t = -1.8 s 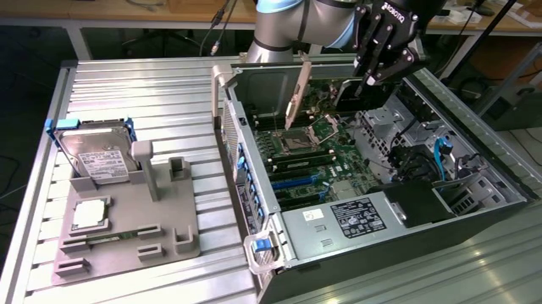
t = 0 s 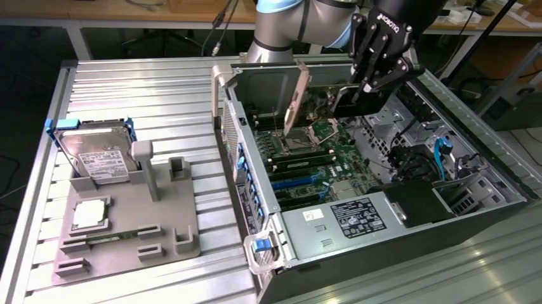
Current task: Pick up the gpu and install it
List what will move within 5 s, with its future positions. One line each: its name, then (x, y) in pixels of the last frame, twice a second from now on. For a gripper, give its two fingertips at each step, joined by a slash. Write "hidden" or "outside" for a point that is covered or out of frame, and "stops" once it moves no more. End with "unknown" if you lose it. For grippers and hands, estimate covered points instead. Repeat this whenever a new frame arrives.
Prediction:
graphics card with metal bracket: (335, 106) (334, 109) (332, 112) (331, 114) (330, 117) (329, 118) stops
black two-finger gripper: (356, 101)/(353, 96) (354, 104)/(352, 99) (353, 107)/(350, 102) (351, 110)/(349, 105) (350, 113)/(348, 108) (349, 115)/(347, 110) stops

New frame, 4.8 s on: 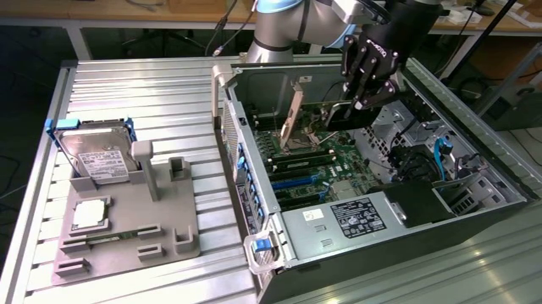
graphics card with metal bracket: (328, 121) (328, 122) (327, 122) (327, 123) (327, 124) (326, 126) (325, 129) (324, 131) (323, 132) stops
black two-finger gripper: (347, 117)/(345, 112) (347, 118)/(344, 113) (347, 119)/(344, 114) (347, 120)/(344, 115) (346, 121)/(344, 116) (345, 123)/(343, 118) (344, 126)/(342, 121) (343, 128)/(340, 123) (342, 130)/(339, 125) stops

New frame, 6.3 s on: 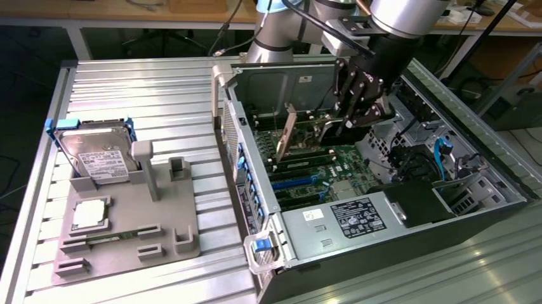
graphics card with metal bracket: (321, 137) (320, 138) (319, 139) (319, 140) (318, 141) (316, 143) (314, 145) (313, 146) (312, 148) stops
black two-finger gripper: (340, 135)/(337, 130) (339, 137)/(336, 131) (338, 138)/(335, 133) (337, 138)/(335, 133) (336, 139)/(334, 134) (335, 141)/(332, 136) (333, 143)/(331, 138) (331, 145)/(329, 140) (330, 147)/(327, 142) stops

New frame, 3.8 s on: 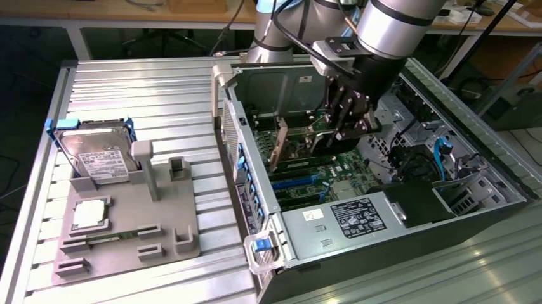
graphics card with metal bracket: (313, 147) (311, 149) (310, 150) (309, 151) (308, 152) (307, 153) (307, 154) (306, 156) stops
black two-finger gripper: (330, 146)/(328, 141) (329, 148)/(326, 143) (327, 149)/(325, 144) (326, 150)/(324, 145) (325, 152)/(323, 147) (324, 153)/(322, 148) (322, 155)/(321, 150) (320, 157)/(319, 152) stops

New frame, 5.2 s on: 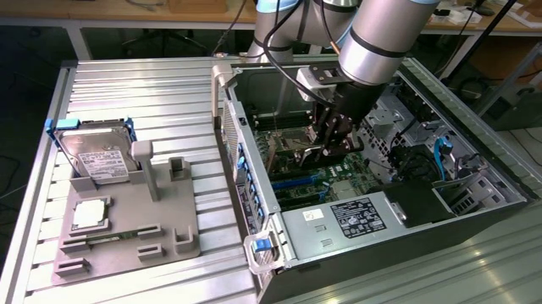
graphics card with metal bracket: (304, 159) (304, 159) (303, 160) (301, 162) (298, 165) (295, 167) (294, 168) (293, 168) stops
black two-finger gripper: (318, 160)/(316, 155) (318, 161)/(316, 156) (318, 162)/(316, 157) (315, 165)/(313, 159) (312, 167)/(311, 162) (310, 168)/(308, 163) (309, 170)/(307, 165) (308, 171)/(306, 166) stops

